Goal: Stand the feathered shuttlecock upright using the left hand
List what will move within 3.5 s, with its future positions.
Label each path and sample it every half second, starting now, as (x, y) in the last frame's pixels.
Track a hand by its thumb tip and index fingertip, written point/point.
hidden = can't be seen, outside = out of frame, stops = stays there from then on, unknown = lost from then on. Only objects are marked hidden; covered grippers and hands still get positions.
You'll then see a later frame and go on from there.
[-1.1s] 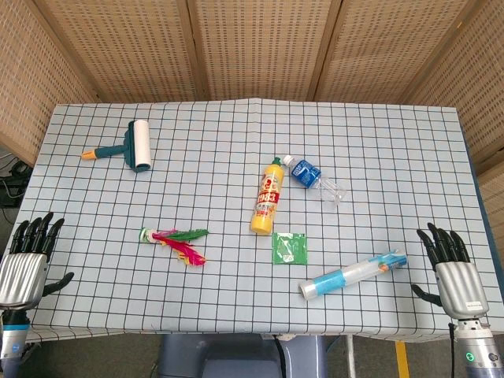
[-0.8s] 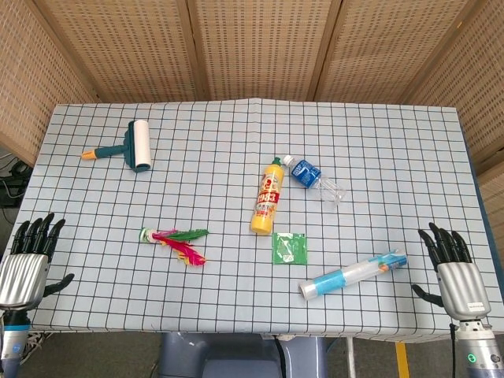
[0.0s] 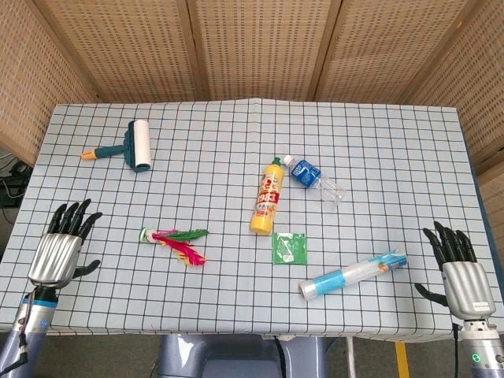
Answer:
colorful feathered shuttlecock: (174, 243) (174, 243) (174, 243) (174, 243) (175, 243) (176, 237) (171, 232) (167, 231)
left robot hand: (98, 262)/(101, 214) (140, 246)/(146, 225) (168, 246)/(173, 230) (174, 247)/(178, 236) (176, 246)/(179, 237) (173, 242)/(176, 232) (159, 240)/(163, 219) (128, 245)/(128, 205)

